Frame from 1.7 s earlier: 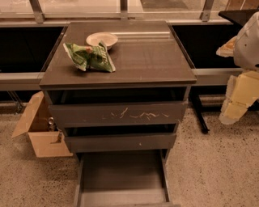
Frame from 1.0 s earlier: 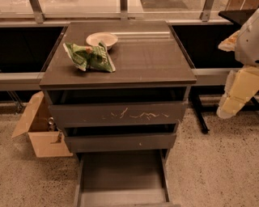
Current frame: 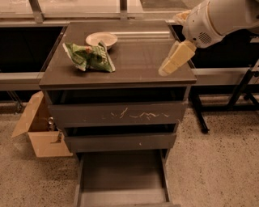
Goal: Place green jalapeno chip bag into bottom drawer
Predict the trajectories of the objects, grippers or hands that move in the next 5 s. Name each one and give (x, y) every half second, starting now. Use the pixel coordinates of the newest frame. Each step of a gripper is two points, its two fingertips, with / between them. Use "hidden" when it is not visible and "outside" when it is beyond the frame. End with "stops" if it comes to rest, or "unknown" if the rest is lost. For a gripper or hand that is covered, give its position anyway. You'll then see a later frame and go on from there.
robot gripper: (161, 73)/(174, 18) (159, 72)/(172, 18) (148, 72)/(159, 19) (128, 70)/(136, 20) (112, 69)/(117, 22) (102, 70)/(106, 24) (100, 70)/(104, 25) (92, 71)/(93, 27) (89, 70)/(88, 30) (85, 64)/(87, 43) (89, 55)/(92, 44)

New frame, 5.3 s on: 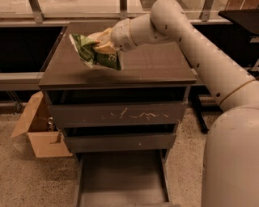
green jalapeno chip bag: (96, 53) (96, 55) (99, 61) (106, 75) (115, 99) (122, 113) (130, 129) (136, 146) (139, 154) (142, 162) (144, 171)
robot gripper: (93, 48)/(96, 40) (93, 50)/(96, 42) (96, 57)/(98, 47) (102, 70)/(105, 59) (112, 95)/(114, 85) (118, 109)/(120, 99) (126, 125)/(128, 116) (133, 142)/(134, 134) (136, 151)/(137, 143) (139, 159)/(140, 152) (142, 168)/(143, 162)

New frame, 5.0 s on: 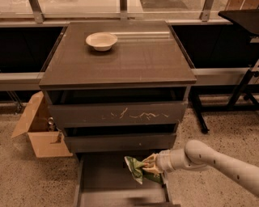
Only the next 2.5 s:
green jalapeno chip bag: (144, 171) (144, 177) (142, 180) (138, 179) (138, 178) (138, 181)
robot gripper: (142, 168)/(143, 162) (142, 174)/(143, 168) (141, 177)/(142, 171) (137, 177)/(138, 171) (137, 176)/(138, 170) (141, 182)/(142, 164)

